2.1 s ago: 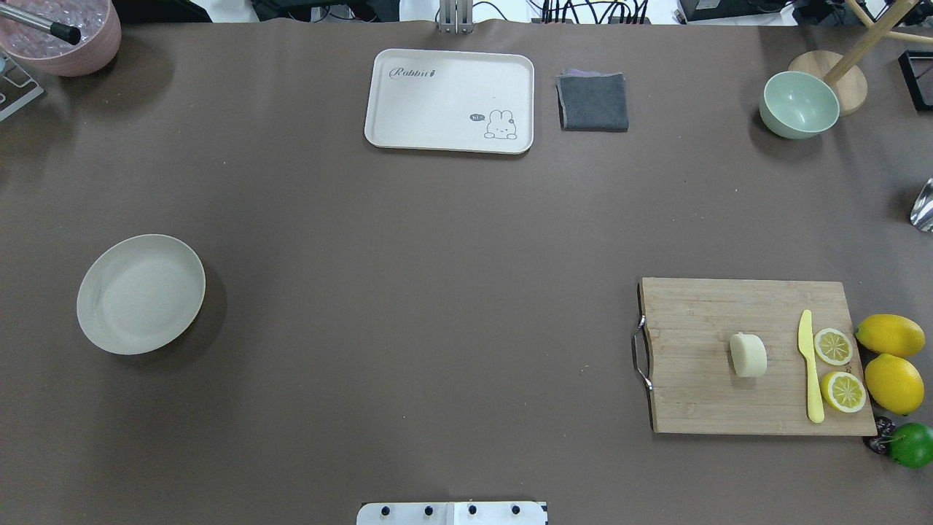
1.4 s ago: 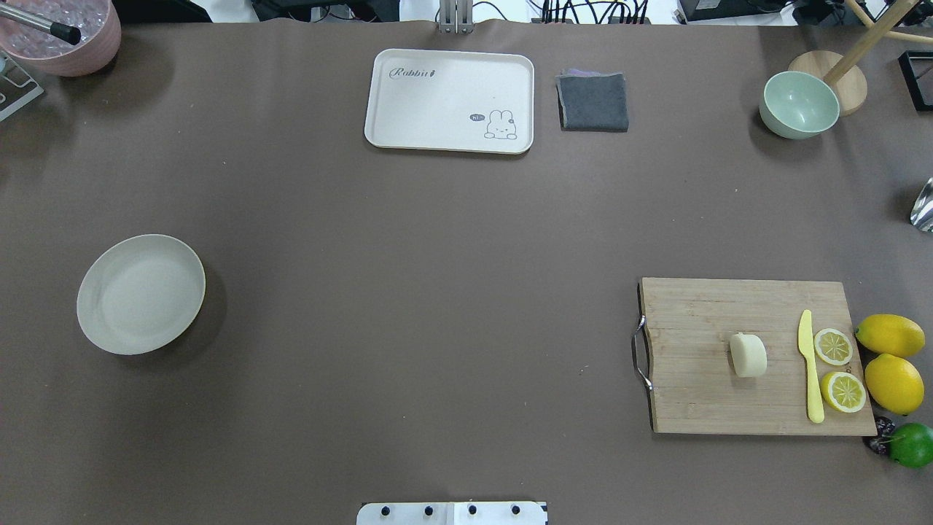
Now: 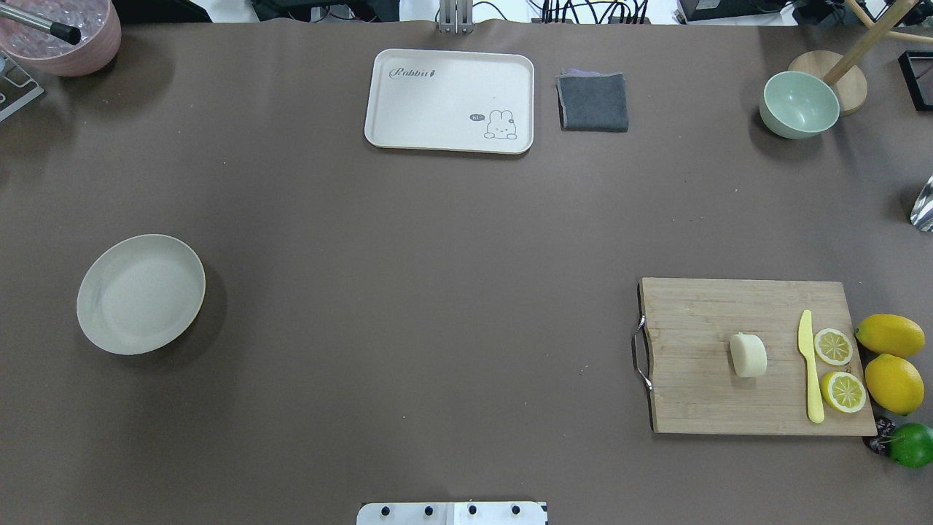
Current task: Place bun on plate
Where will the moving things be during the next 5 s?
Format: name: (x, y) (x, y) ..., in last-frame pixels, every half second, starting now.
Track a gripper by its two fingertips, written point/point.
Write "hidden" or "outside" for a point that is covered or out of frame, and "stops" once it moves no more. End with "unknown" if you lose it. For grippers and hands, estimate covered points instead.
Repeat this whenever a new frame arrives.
round cream plate: (141, 293) (141, 293) (141, 293) (141, 293) (141, 293) (147, 291) (158, 288) (228, 239) (304, 253) (379, 283) (452, 312)
robot's left gripper: outside outside outside (4, 261)/(45, 268) (52, 283)/(88, 288) (76, 288)/(100, 290) (99, 284)/(101, 284) (166, 244)/(167, 244) (288, 245)/(289, 245) (371, 298)/(373, 298) (380, 308)/(389, 307)
robot's right gripper: outside outside outside (881, 248)/outside (835, 263)/(889, 260) (831, 264)/(885, 261) (830, 264)/(884, 261) (829, 264)/(883, 260) (827, 263)/(880, 260) (826, 263)/(880, 259) (818, 263)/(871, 259)

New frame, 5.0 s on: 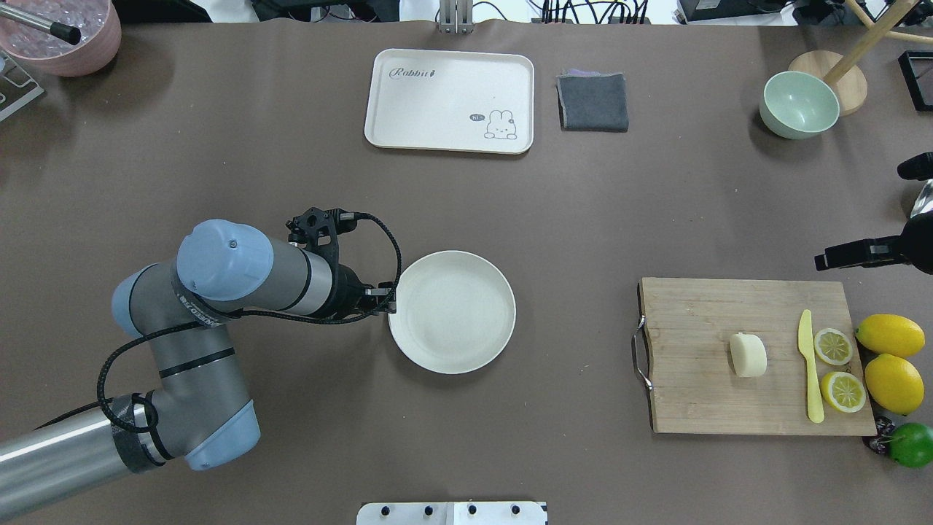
small white bun: (748, 354) (748, 354) (748, 354) (748, 354) (748, 354) (747, 353) (730, 341) (641, 308) (551, 296) hidden hidden
robot's left gripper: (381, 308)/(388, 307) (356, 292)/(404, 286) (337, 272)/(386, 263) (333, 268)/(382, 259) (332, 266)/(381, 258) (330, 264)/(379, 255) (318, 249)/(367, 238) (190, 187)/(238, 177) outside/(32, 147) outside outside
robot's right gripper: (818, 263)/(872, 259) (755, 262)/(809, 262) (729, 296)/(786, 298) (739, 340)/(795, 343) (731, 348)/(782, 351) (736, 351)/(767, 353) (732, 340)/(737, 340) (637, 297)/(643, 298) (524, 295)/(530, 295) (458, 305)/(463, 306) (435, 305)/(477, 310)

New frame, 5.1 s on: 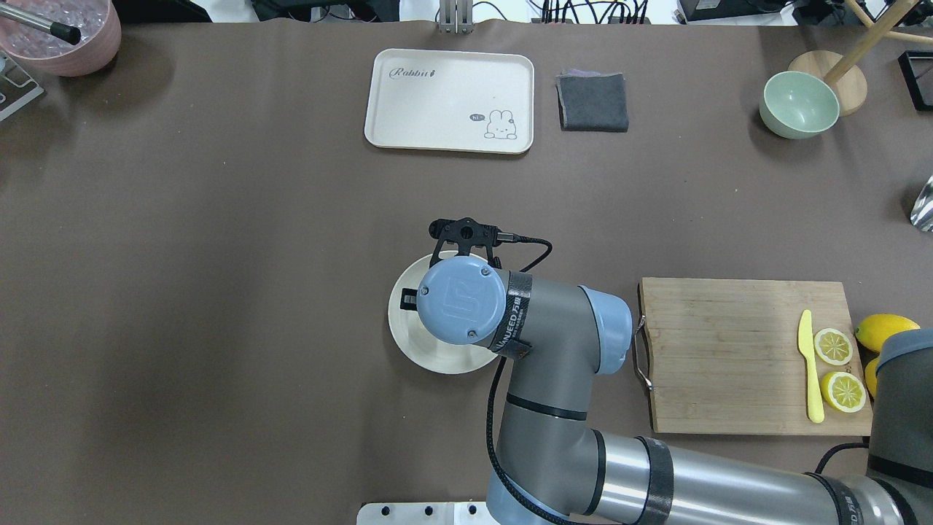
robot's right gripper: (430, 303)/(481, 310) (428, 292)/(485, 299) (486, 229)/(545, 235) (701, 152)/(763, 146) outside outside outside stops

